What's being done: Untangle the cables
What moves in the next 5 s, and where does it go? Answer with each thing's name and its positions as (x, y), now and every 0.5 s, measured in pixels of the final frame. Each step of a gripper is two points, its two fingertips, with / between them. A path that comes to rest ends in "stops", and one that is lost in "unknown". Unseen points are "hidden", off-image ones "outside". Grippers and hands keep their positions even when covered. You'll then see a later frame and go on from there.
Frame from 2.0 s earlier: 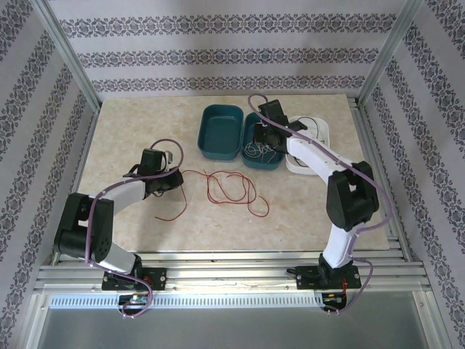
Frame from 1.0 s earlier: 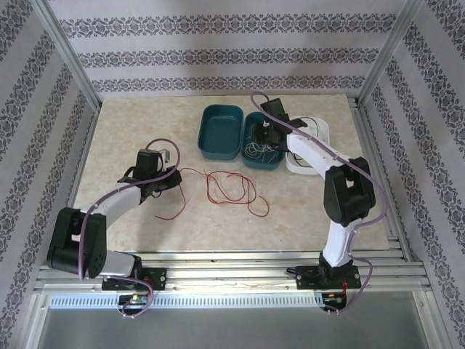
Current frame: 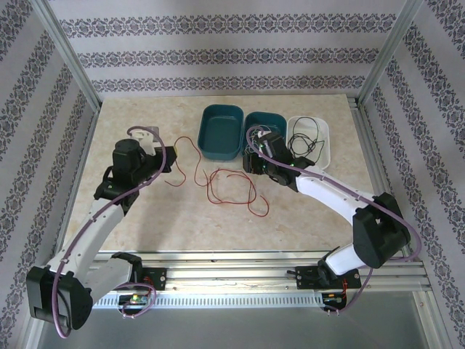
red cable: (203, 164) (194, 138) (184, 122) (190, 117) (207, 113) (221, 113) (227, 122) (227, 127) (226, 130) (225, 133) (223, 134)
robot's left gripper: (175, 148)/(175, 148) (170, 113)/(170, 113) (167, 101)/(167, 101) (156, 100)/(156, 100) (192, 86)/(192, 86) (215, 89)/(215, 89) (226, 103)/(226, 103) (215, 113)/(215, 113) (209, 120)/(209, 120) (212, 126)/(212, 126) (209, 129)/(217, 129)
robot's right gripper: (247, 160)/(259, 159) (251, 156)/(268, 155) (256, 159)/(273, 158) (246, 171)/(262, 169) (246, 171)/(263, 170) (255, 168)/(272, 168) (262, 171)/(279, 171) stops

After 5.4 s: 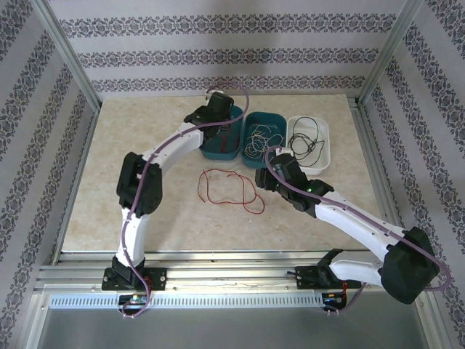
red cable: (232, 190) (232, 190) (232, 190) (232, 190) (232, 189) (230, 177) (227, 162) (224, 148) (222, 136) (221, 127) (220, 127)
robot's left gripper: (206, 117)/(222, 118) (180, 141)/(207, 141) (164, 174)/(189, 170) (163, 180)/(188, 174) (164, 179)/(189, 173) (164, 180)/(189, 173) (160, 175)/(185, 168) (159, 176)/(184, 169) (157, 176)/(182, 168) stops
robot's right gripper: (260, 173)/(277, 173) (251, 181)/(265, 180) (237, 188)/(248, 187) (239, 187)/(248, 187) (242, 187)/(244, 186) (233, 185)/(234, 185) (228, 164)/(229, 164) (231, 140)/(231, 140) (227, 123)/(227, 123) (226, 119)/(227, 120) (226, 116)/(227, 116)

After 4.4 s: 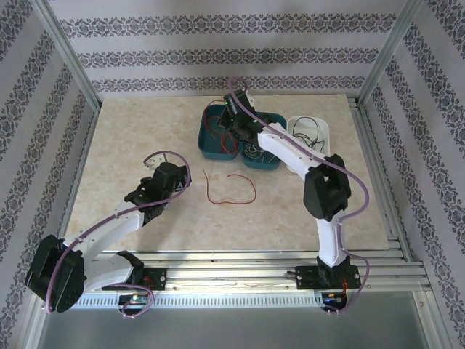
robot's left gripper: (156, 177)/(181, 170) (156, 177)/(181, 170) (155, 177)/(180, 170) (154, 179)/(179, 172) (153, 178)/(178, 171) (158, 180)/(183, 174) (171, 180)/(195, 175) (182, 180)/(204, 177) (190, 180)/(209, 178) (197, 178)/(211, 177) (204, 175)/(211, 174)
robot's right gripper: (227, 119)/(228, 119) (227, 117)/(228, 117) (226, 122)/(226, 123) (229, 135)/(229, 136) (225, 130)/(231, 132) (234, 129)/(243, 131) (250, 152)/(267, 156) (265, 165)/(290, 170) (268, 169)/(294, 176) stops

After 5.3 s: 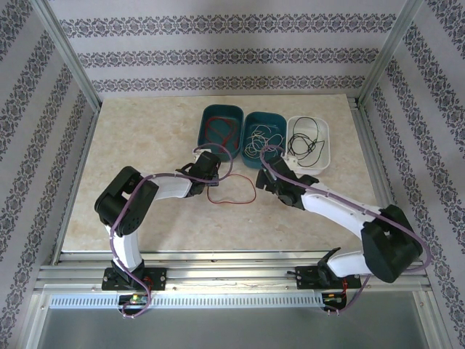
red cable: (230, 189) (231, 187) (232, 186) (231, 186) (230, 186) (227, 172) (224, 154) (220, 136) stops
robot's left gripper: (208, 174)/(209, 174) (209, 164)/(209, 164) (211, 160)/(211, 160) (211, 162)/(211, 162) (211, 163)/(211, 163) (214, 161)/(214, 161) (216, 124)/(216, 124) (216, 110)/(216, 110) (219, 113)/(221, 113) (216, 117)/(221, 116) (202, 112)/(220, 110)
robot's right gripper: (264, 177)/(289, 184) (257, 180)/(279, 185) (251, 182)/(268, 185) (245, 182)/(258, 182) (245, 181)/(252, 180) (240, 180)/(240, 180) (226, 149)/(227, 149) (222, 126)/(223, 126) (226, 125)/(228, 125) (227, 128)/(233, 128) (229, 126)/(238, 126)

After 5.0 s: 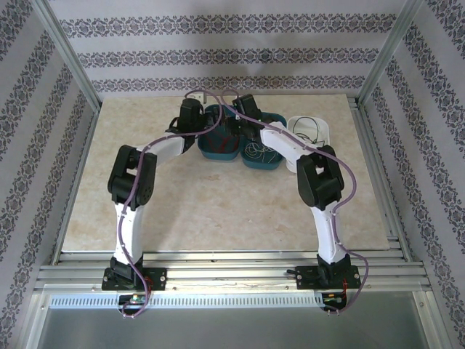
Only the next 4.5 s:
robot's left gripper: (202, 112)/(220, 111) (189, 109)/(212, 108) (156, 126)/(184, 125) (132, 158)/(161, 154) (130, 172)/(158, 168) (122, 173)/(148, 168) (134, 170)/(158, 168) (142, 160)/(166, 162) stops
robot's right gripper: (229, 126)/(238, 126) (237, 132)/(260, 131) (267, 142)/(294, 143) (302, 160)/(330, 166) (309, 174)/(337, 178) (317, 170)/(345, 176) (314, 169)/(341, 174) (307, 168)/(333, 171) (306, 163)/(332, 165) (302, 158)/(326, 158)

